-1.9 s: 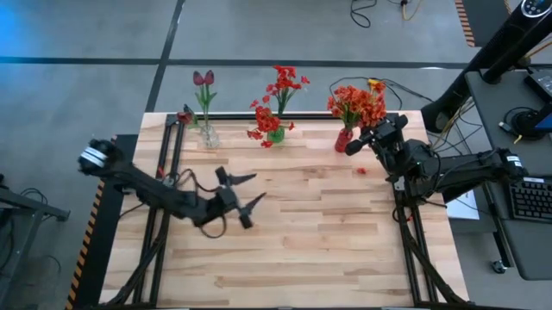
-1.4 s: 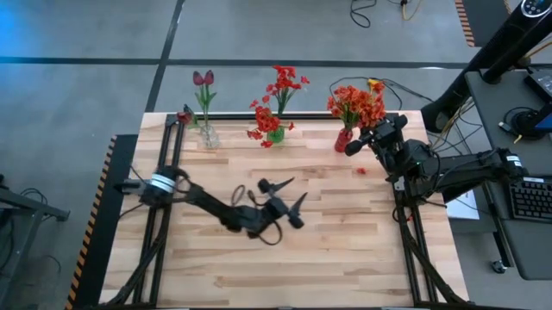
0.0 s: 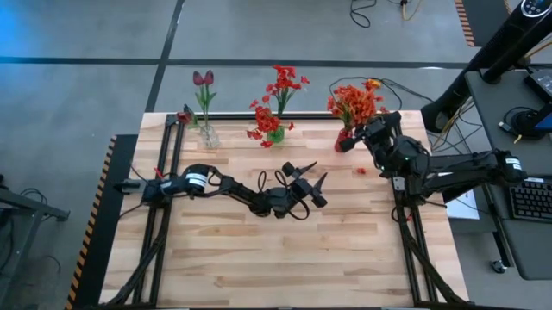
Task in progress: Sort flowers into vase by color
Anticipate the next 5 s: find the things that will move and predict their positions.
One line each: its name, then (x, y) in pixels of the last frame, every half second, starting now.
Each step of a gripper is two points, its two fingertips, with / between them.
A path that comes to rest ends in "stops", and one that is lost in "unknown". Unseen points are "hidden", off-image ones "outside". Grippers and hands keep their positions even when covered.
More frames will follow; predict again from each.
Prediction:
robot's left gripper: (318, 162)/(326, 171) (317, 162)/(326, 171) (317, 162)/(326, 172) (317, 164)/(325, 173) (307, 160)/(315, 169) (277, 163)/(285, 174) (256, 162)/(265, 172) (262, 167)/(269, 178) (265, 168)/(273, 180) (246, 180)/(252, 194) (232, 172)/(238, 186)
robot's right gripper: (354, 109)/(354, 108) (351, 109)/(352, 109) (351, 109)/(352, 109) (350, 110)/(353, 108) (349, 110)/(357, 106) (348, 110)/(361, 104) (342, 115)/(359, 105) (345, 115)/(364, 105) (348, 110)/(367, 100) (354, 101)/(374, 88) (334, 148)/(342, 125)

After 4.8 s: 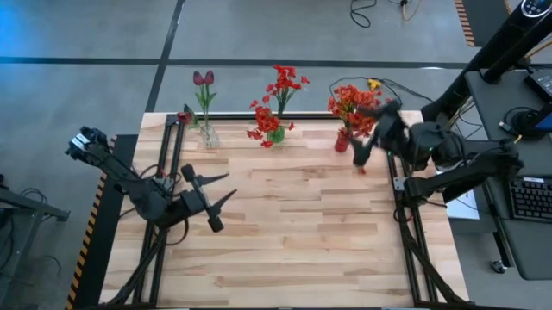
robot's left gripper: (229, 175)/(236, 188) (222, 169)/(225, 184) (221, 152)/(224, 166) (195, 156)/(195, 170) (209, 173)/(209, 186) (218, 181)/(217, 193) stops
robot's right gripper: (343, 122)/(358, 104) (342, 165)/(346, 141) (341, 172)/(344, 149) (349, 181)/(348, 159) (357, 184)/(356, 163) (355, 186)/(357, 165) stops

